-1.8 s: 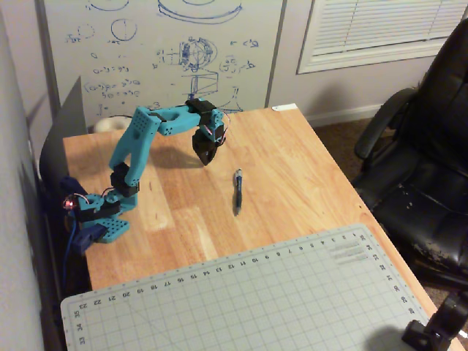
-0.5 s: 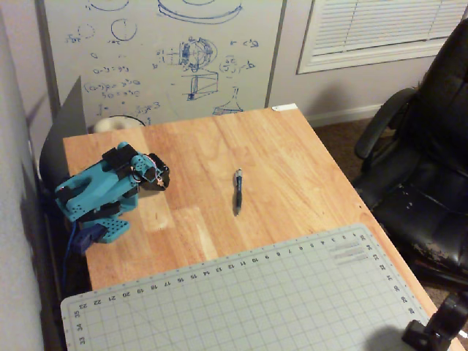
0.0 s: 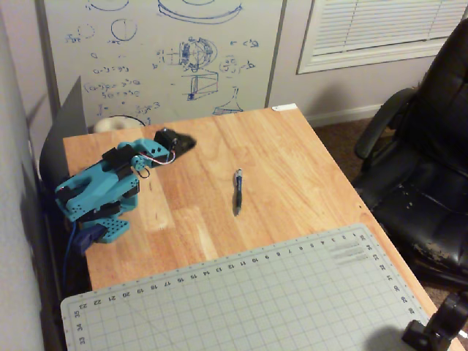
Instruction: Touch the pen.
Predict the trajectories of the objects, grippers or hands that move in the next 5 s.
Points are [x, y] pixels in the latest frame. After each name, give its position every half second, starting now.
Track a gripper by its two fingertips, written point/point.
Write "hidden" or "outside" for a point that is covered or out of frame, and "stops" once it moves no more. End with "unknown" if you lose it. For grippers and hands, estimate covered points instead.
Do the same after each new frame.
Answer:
black robot gripper: [194, 145]/[196, 142] [197, 93]/[195, 89] [215, 107]/[214, 104] [233, 121]/[233, 118] [249, 134]/[250, 131] [256, 139]/[257, 137] [263, 139]/[264, 136] [253, 142]/[255, 140] [234, 162]/[238, 159] [228, 179]/[231, 177] [228, 192]/[232, 189]

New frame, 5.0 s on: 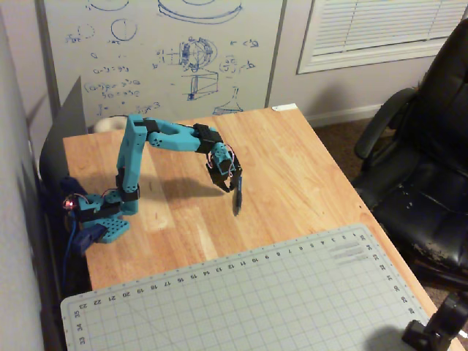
black robot gripper: [228, 192]/[232, 189] [235, 176]/[239, 174] [243, 174]/[246, 171] [236, 174]/[240, 171] [236, 185]/[240, 183] [240, 191]/[244, 189] [243, 193]/[247, 190] [242, 196]/[246, 194] [239, 200]/[244, 197] stops

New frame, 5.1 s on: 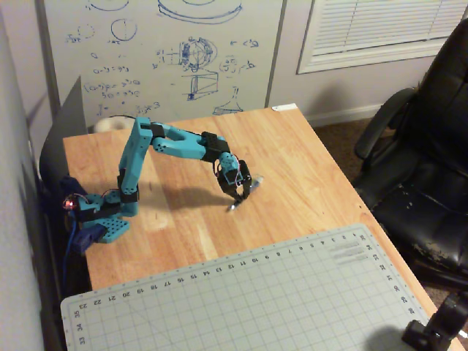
blue and black pen: [246, 194] [251, 209] [251, 209] [251, 209] [251, 209] [251, 209] [253, 205] [254, 201] stops

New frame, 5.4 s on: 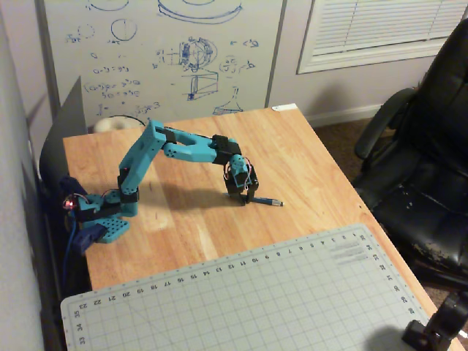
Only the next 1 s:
black robot gripper: [244, 205]/[249, 202] [246, 198]/[252, 196] [246, 195]/[249, 192]

